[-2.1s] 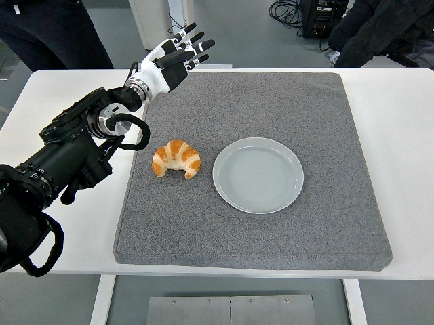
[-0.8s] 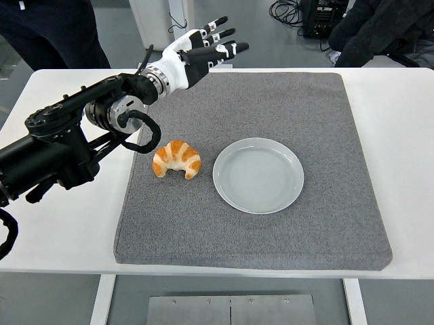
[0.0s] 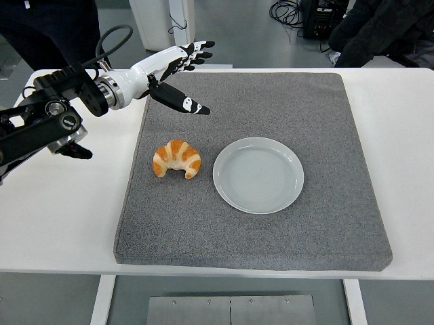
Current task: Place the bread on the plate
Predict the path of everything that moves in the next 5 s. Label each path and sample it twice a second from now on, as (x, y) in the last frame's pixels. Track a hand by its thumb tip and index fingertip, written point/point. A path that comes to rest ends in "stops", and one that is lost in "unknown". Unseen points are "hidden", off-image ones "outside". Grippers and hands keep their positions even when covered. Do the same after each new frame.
croissant: (176, 158) (176, 158) (176, 158) (176, 158) (176, 158) (176, 158) (180, 156) (183, 159) (188, 132) (197, 77) (216, 41)
white and black robot hand: (209, 112)/(214, 43) (169, 153)/(189, 90) (159, 179)/(189, 122) (170, 182)/(200, 128) (178, 175)/(205, 122) (178, 174)/(206, 121) (180, 171)/(202, 140) (184, 173)/(204, 151) (191, 146)/(209, 125) (203, 92)/(222, 68) (222, 56)/(242, 28)

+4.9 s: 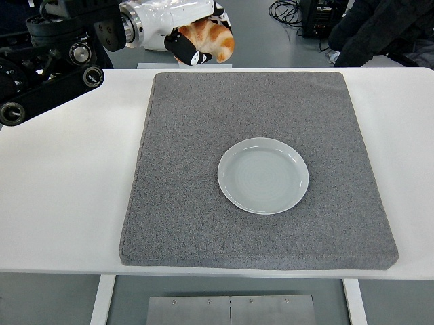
croissant: (204, 41) (260, 39) (305, 90) (297, 111) (287, 135) (275, 157) (264, 171) (264, 173) stops
white and black robot hand: (210, 56)/(230, 28) (263, 54)/(288, 24) (306, 101)/(335, 77) (297, 122)/(324, 100) (286, 145)/(313, 125) (274, 166)/(300, 149) (263, 179)/(288, 165) (262, 181)/(289, 167) (253, 191)/(305, 160) (274, 185)/(332, 145) (286, 140)/(331, 79)

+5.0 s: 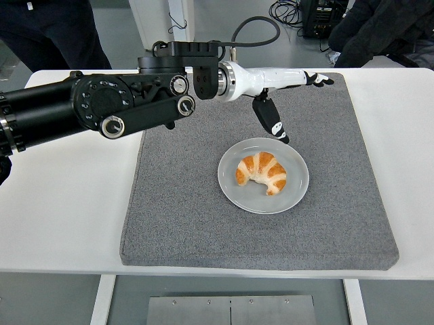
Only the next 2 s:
white and black robot hand: (287, 142)/(333, 82) (271, 81)/(287, 9) (254, 39)/(243, 3) (235, 24)/(214, 0) (210, 42)/(192, 20)

